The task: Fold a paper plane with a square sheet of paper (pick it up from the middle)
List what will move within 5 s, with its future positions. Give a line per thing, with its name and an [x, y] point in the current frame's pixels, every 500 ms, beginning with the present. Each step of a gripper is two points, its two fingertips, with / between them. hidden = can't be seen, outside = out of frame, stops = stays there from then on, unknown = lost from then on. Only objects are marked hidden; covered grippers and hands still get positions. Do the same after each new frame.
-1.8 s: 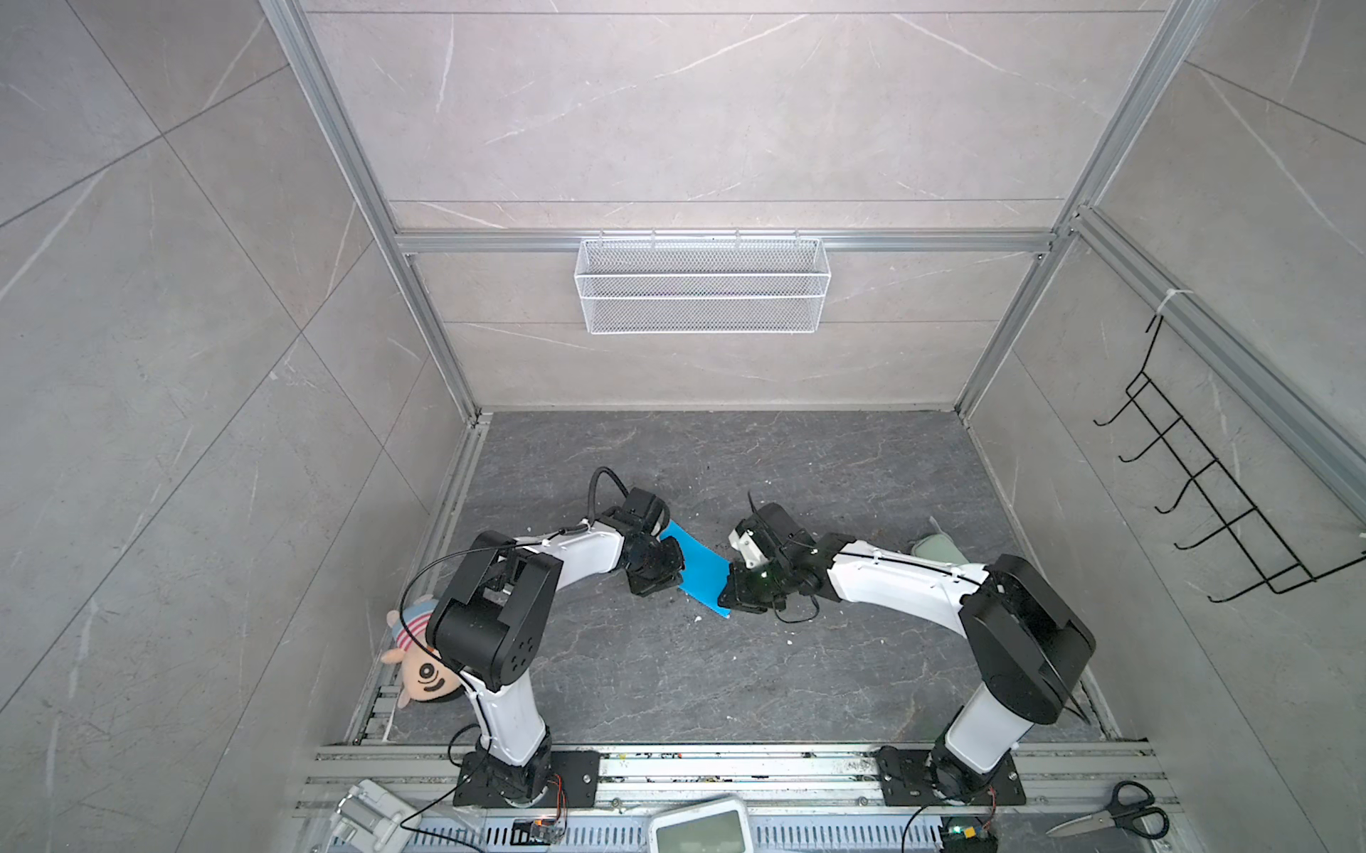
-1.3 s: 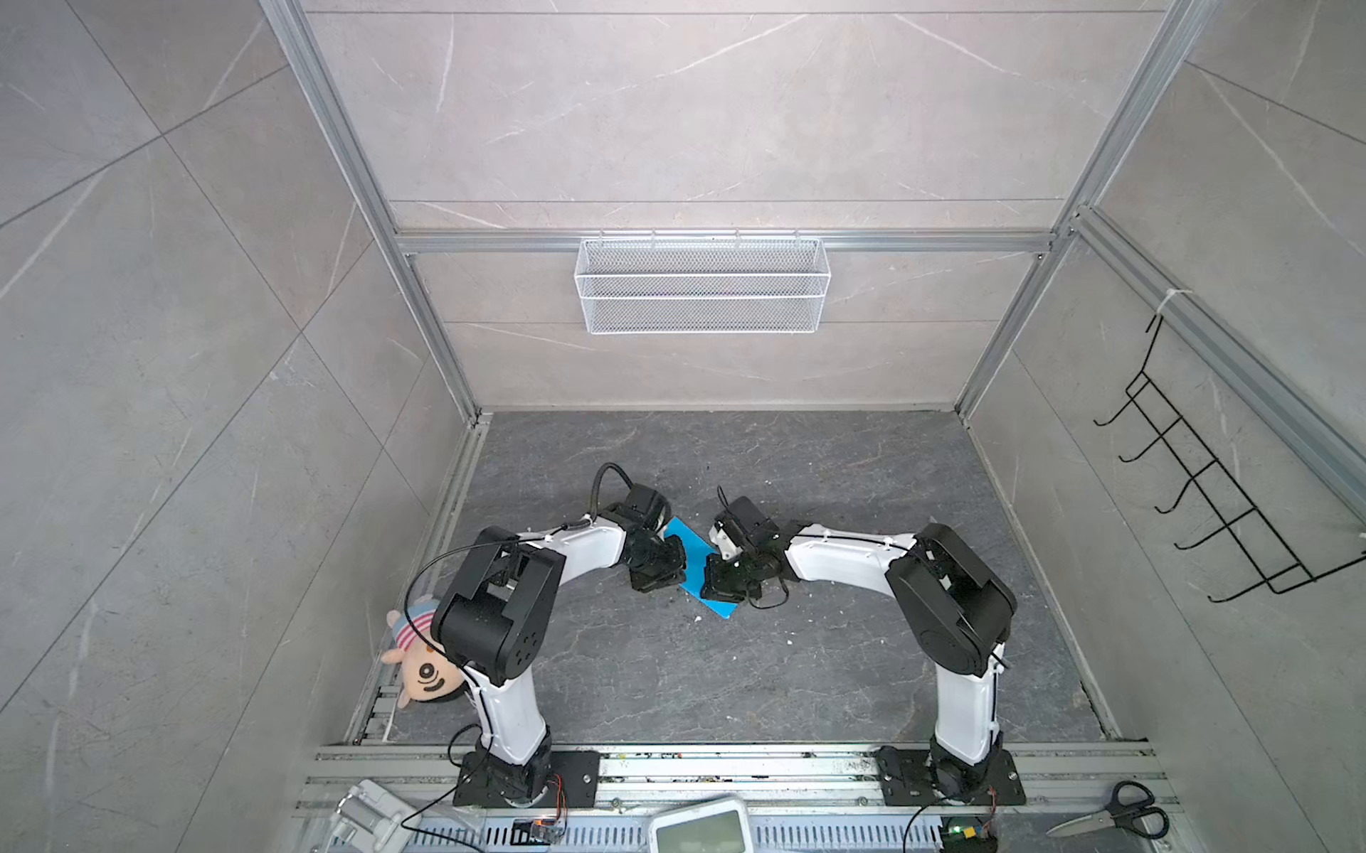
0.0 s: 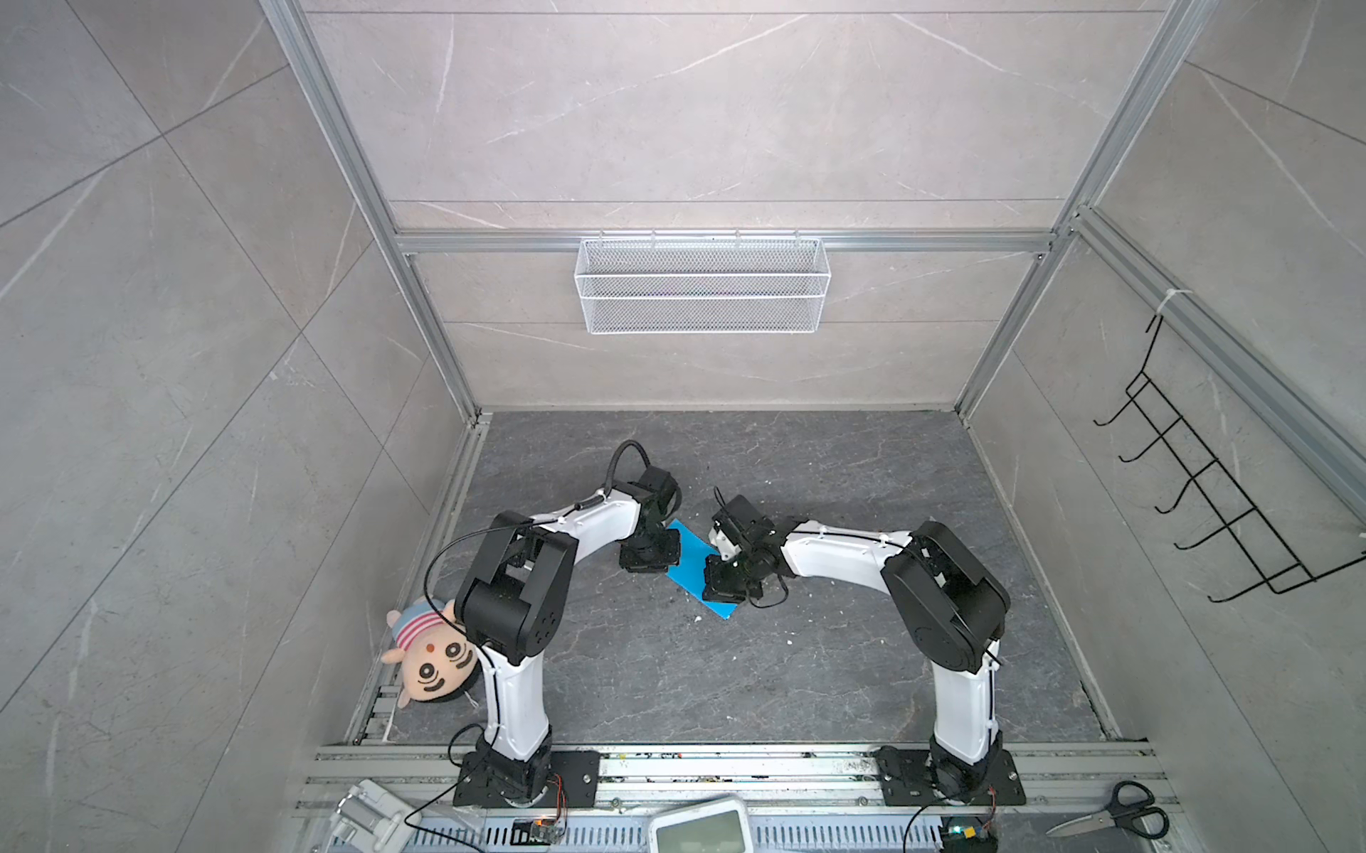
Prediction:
left gripper: [672, 565]/[677, 559] [666, 560]/[670, 554] [659, 555]/[663, 549] [672, 559]/[677, 552] [677, 559]/[681, 552] [657, 548]/[662, 542] [653, 561]/[657, 554] [670, 561]/[675, 554] [680, 551]/[684, 545] [689, 542]/[694, 535] [695, 553]/[699, 547]
right gripper: [704, 597]/[704, 591] [704, 597]/[704, 591] [704, 597]/[704, 591] [704, 597]/[704, 591] [704, 597]/[704, 591] [702, 597]/[702, 591] [726, 548]/[719, 537] [738, 563]/[732, 554] [746, 573]/[738, 563] [753, 582]/[745, 572] [750, 588]/[741, 577]

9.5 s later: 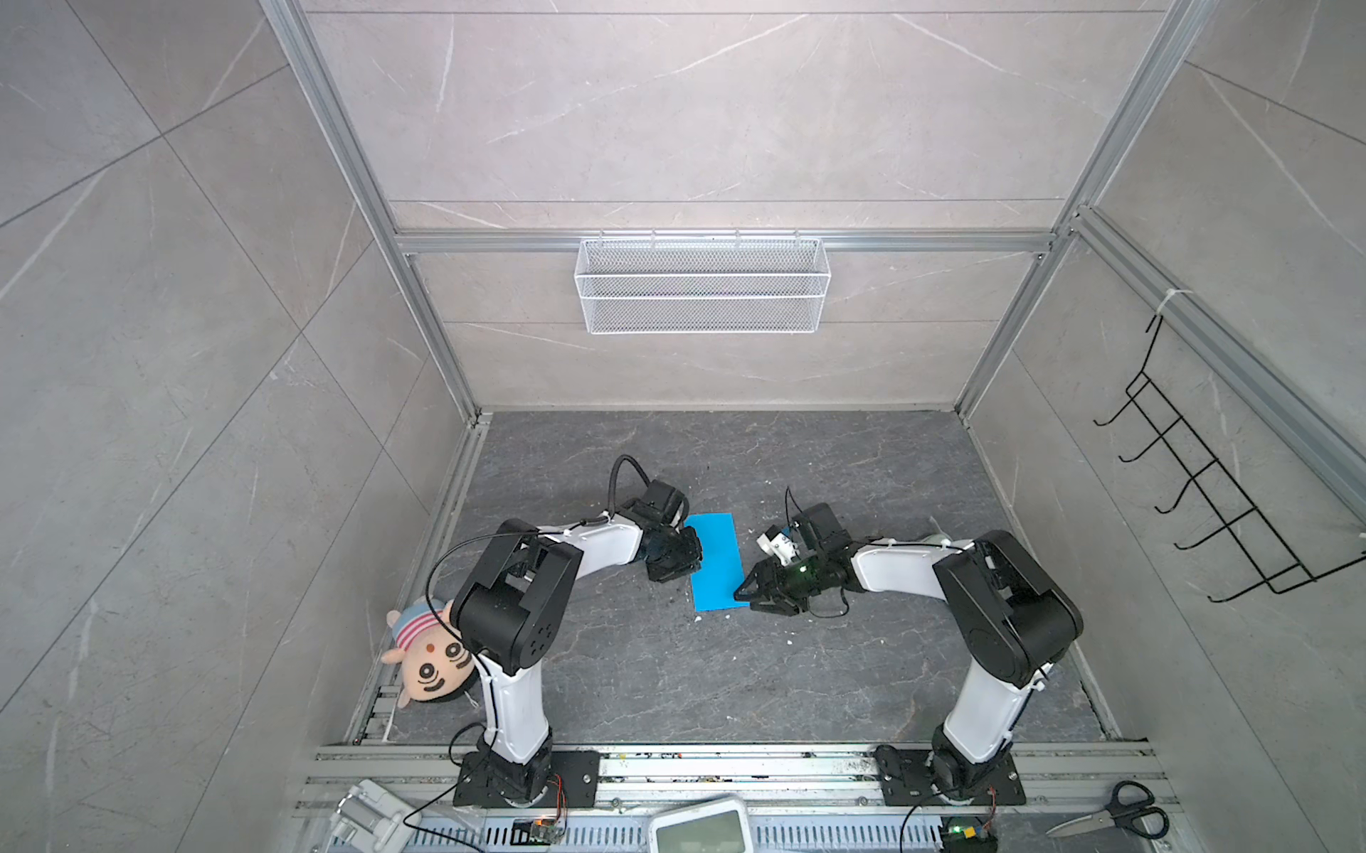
right gripper: [747, 606]/[734, 595] [743, 599]/[730, 589] [738, 590]/[725, 578] [734, 580]/[721, 571] [740, 585]/[728, 577] [745, 594]/[736, 586] [746, 599]/[740, 594] [749, 606]/[745, 601] [756, 610]/[751, 606] [756, 606]/[751, 601] [748, 598]/[743, 593]

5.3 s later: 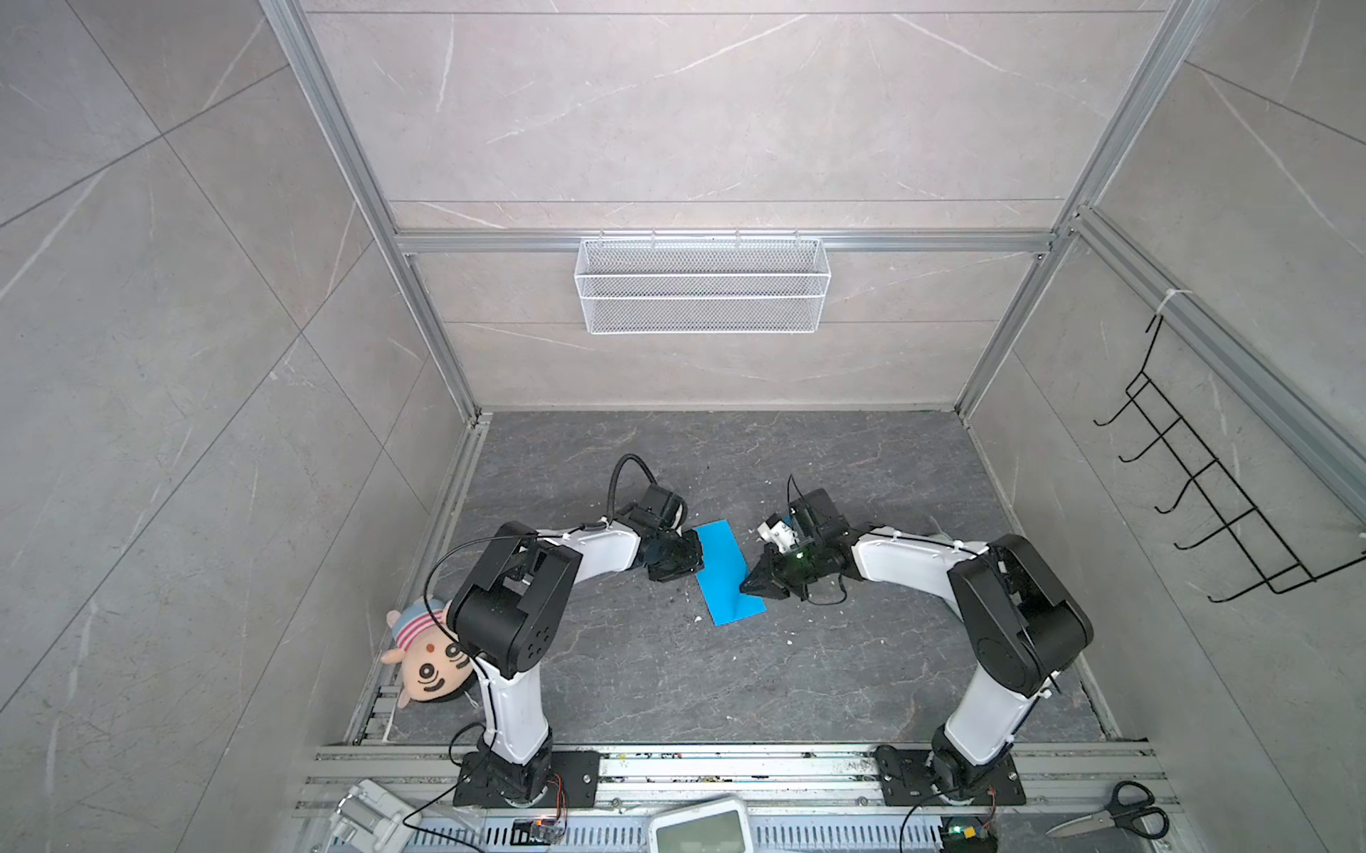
right gripper: [743, 593]/[738, 589] [724, 583]/[719, 579] [718, 583]/[714, 578] stops

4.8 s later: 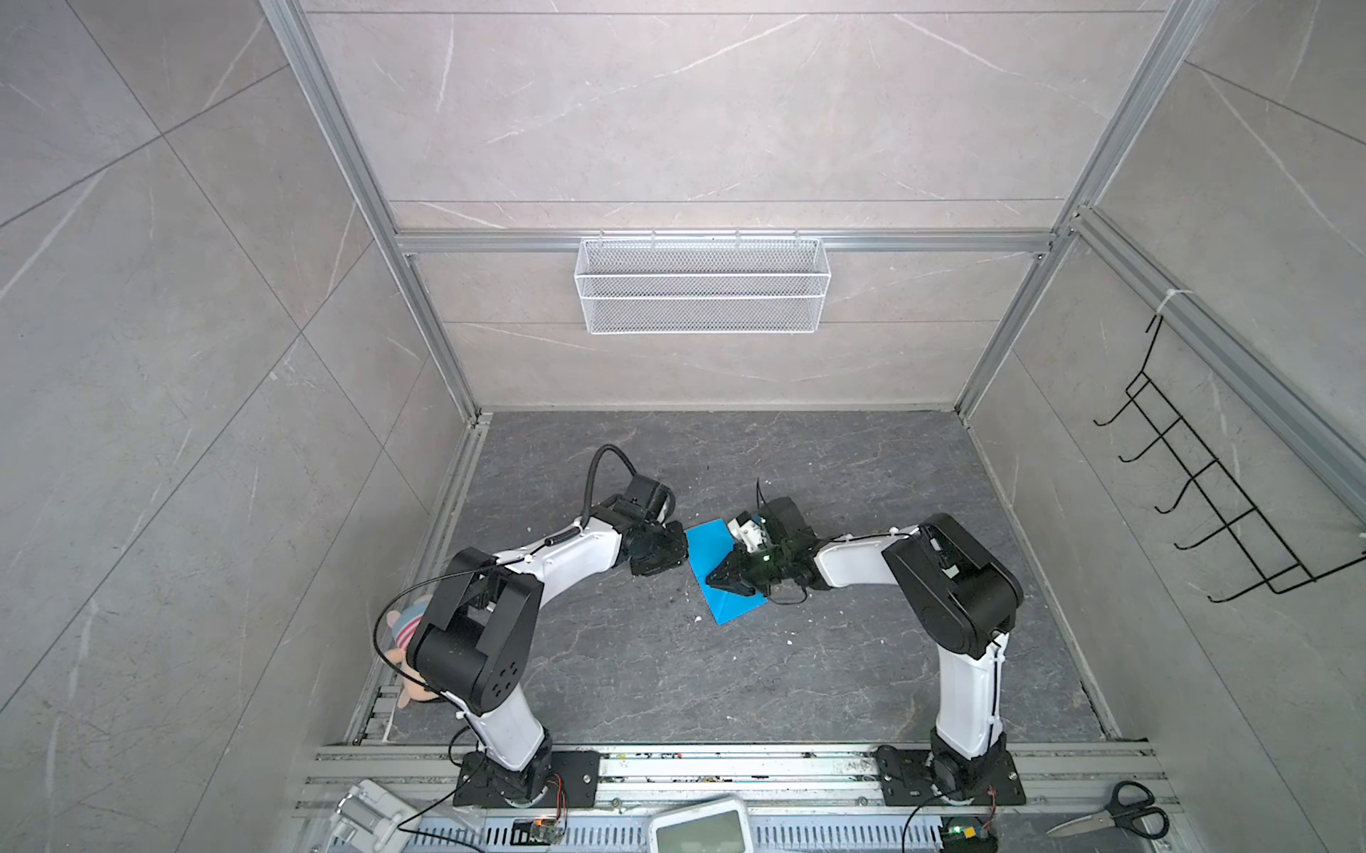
left gripper: [683, 561]/[687, 554] [704, 574]/[709, 567] [706, 578]/[711, 572] [706, 576]/[711, 569] [706, 576]/[711, 569] [706, 576]/[711, 569] [706, 576]/[711, 569] [706, 576]/[711, 569] [707, 575]/[711, 569] [712, 577]/[716, 570] [726, 603]/[730, 597]
right gripper: [709, 584]/[704, 580] [709, 584]/[704, 580] [709, 584]/[704, 580] [717, 588]/[713, 584] [724, 603]/[719, 599] [721, 613]/[716, 608] [722, 597]/[718, 593] [726, 578]/[722, 574] stops

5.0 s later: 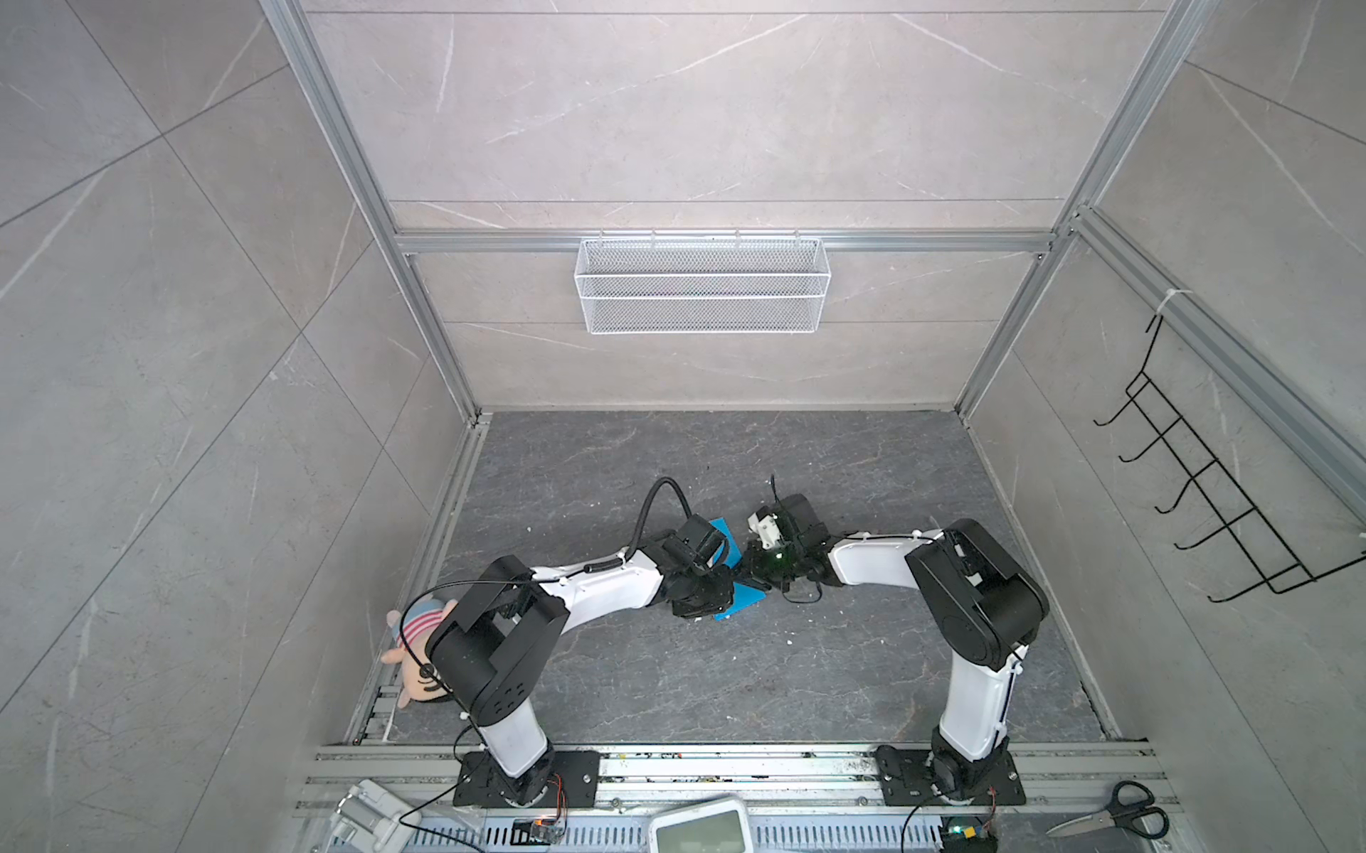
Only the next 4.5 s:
right gripper: [732, 580]/[728, 576] [730, 580]/[726, 576] [732, 578]/[728, 574] [731, 589]/[727, 584] [730, 599]/[726, 595] [737, 583]/[733, 578] [735, 586]/[731, 582] [745, 562]/[741, 558] [740, 563]/[736, 558] [758, 554]/[753, 548]

